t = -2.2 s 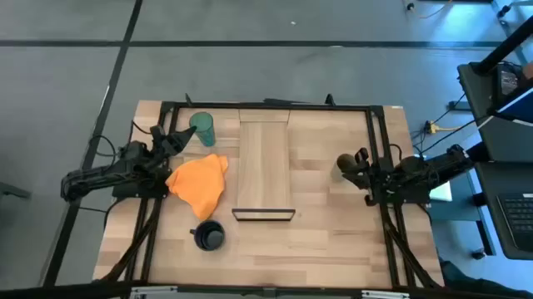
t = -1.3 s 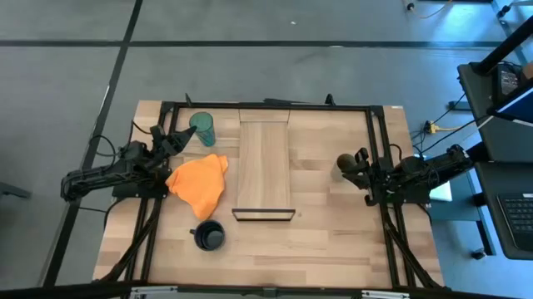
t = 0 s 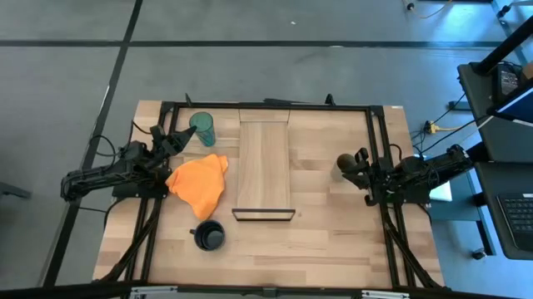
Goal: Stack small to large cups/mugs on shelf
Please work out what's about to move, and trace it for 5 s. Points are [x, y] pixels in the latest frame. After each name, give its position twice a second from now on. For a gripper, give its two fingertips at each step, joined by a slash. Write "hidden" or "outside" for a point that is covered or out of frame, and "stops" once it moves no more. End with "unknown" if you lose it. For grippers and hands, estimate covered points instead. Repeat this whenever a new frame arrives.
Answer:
robot's left gripper: [196, 126]/[196, 127] [196, 126]/[196, 127] [196, 126]/[196, 127] [196, 126]/[196, 127] [202, 150]/[202, 153] [198, 154]/[197, 157] [198, 132]/[199, 135] [200, 124]/[202, 126] [205, 128]/[206, 131] [200, 128]/[201, 131] [197, 128]/[198, 135]
robot's right gripper: [343, 175]/[342, 172] [343, 175]/[343, 171] [363, 161]/[362, 157] [386, 144]/[384, 140] [388, 143]/[387, 139] [384, 133]/[384, 129] [381, 134]/[381, 131] [378, 137]/[378, 133] stops

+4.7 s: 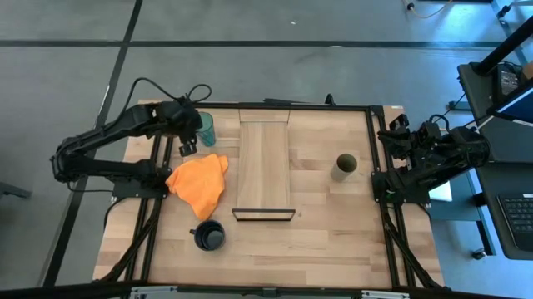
teal translucent cup: [203, 129] [203, 129] [203, 129] [203, 129] [206, 127] [218, 121] [241, 121] [259, 124] [261, 122] stops
robot's left gripper: [196, 127]/[197, 131] [200, 127]/[201, 134] [203, 129]/[204, 136] [202, 128]/[204, 134] [205, 133]/[205, 134] [216, 126]/[216, 126] [239, 124]/[239, 124] [258, 126]/[258, 126] [260, 126]/[260, 126] stops

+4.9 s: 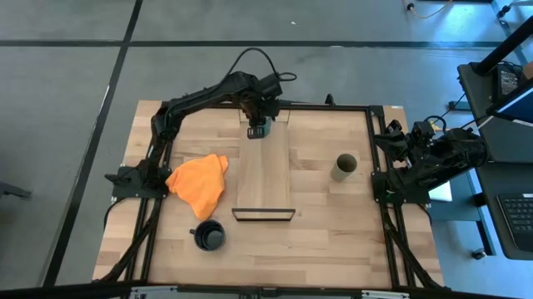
robot's left gripper: [263, 124]/[263, 125] [262, 119]/[262, 121] [248, 121]/[248, 124] [223, 122]/[224, 125] [219, 120]/[219, 124] [216, 119]/[217, 122] [218, 121]/[219, 124] [218, 130]/[219, 134] [223, 132]/[224, 135] stops
robot's right gripper: [374, 140]/[373, 137] [373, 141]/[372, 138] [374, 135]/[372, 132] [351, 132]/[351, 130] [359, 120]/[359, 118] [373, 104]/[375, 103] [363, 147]/[369, 144] [353, 161]/[360, 158] [353, 165]/[361, 162] [349, 166]/[355, 164] [351, 163]/[351, 162]

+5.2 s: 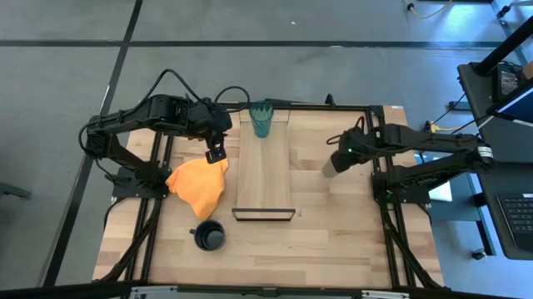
grey-beige cup: [336, 164] [305, 153] [278, 145] [270, 148] [262, 151] stops
robot's left gripper: [226, 131]/[227, 134] [224, 133]/[225, 136] [221, 137]/[221, 140] [217, 135]/[218, 138] [214, 133]/[215, 136] [214, 133]/[215, 136] [213, 135]/[214, 138] [204, 174]/[204, 177] [200, 207]/[201, 212] [198, 223]/[199, 229] [203, 220]/[204, 226]
robot's right gripper: [347, 158]/[347, 158] [315, 144]/[316, 144] [283, 136]/[283, 135] [271, 144]/[271, 144] [268, 142]/[269, 142] [270, 142]/[272, 140] [261, 134]/[265, 130] [264, 127]/[268, 123] [268, 127]/[272, 122] stops

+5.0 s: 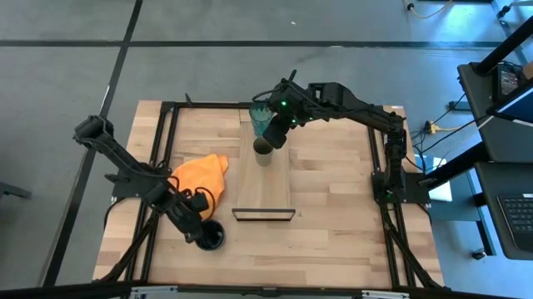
dark blue mug: [209, 236] [207, 232] [207, 218] [211, 196] [218, 179] [226, 177] [240, 175] [253, 181] [258, 187] [260, 184] [259, 183]
robot's left gripper: [203, 220]/[204, 226] [206, 219]/[207, 221] [206, 206]/[206, 207] [209, 184]/[209, 184] [210, 166]/[210, 167] [220, 164]/[220, 165] [241, 159]/[241, 159] [251, 170]/[251, 171] [255, 174]/[256, 175] stops
robot's right gripper: [270, 126]/[273, 121] [270, 126]/[273, 121] [276, 129]/[280, 124] [291, 124]/[295, 120] [295, 107]/[299, 102] [315, 120]/[319, 116] [338, 127]/[343, 124] [342, 132]/[347, 131] stops

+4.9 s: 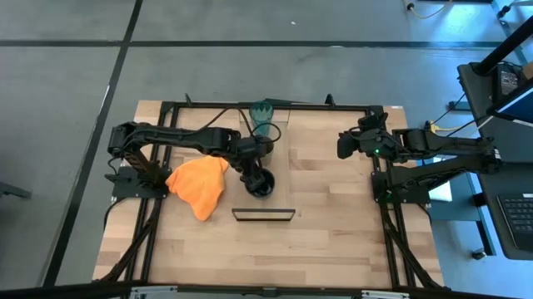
robot's left gripper: [257, 172]/[257, 173] [258, 170]/[258, 171] [260, 171]/[261, 173] [258, 169]/[260, 170] [248, 147]/[249, 149] [225, 148]/[227, 150] [219, 161]/[221, 163] [221, 152]/[222, 154] [198, 131]/[198, 133] [166, 120]/[165, 123] [170, 136]/[169, 138]
robot's right gripper: [340, 135]/[344, 133] [340, 135]/[344, 133] [340, 135]/[344, 133] [340, 135]/[344, 133] [340, 135]/[344, 133] [335, 142]/[339, 141] [329, 143]/[333, 142] [315, 143]/[317, 140] [329, 137]/[325, 133] [358, 156]/[352, 151] [381, 169]/[374, 163]

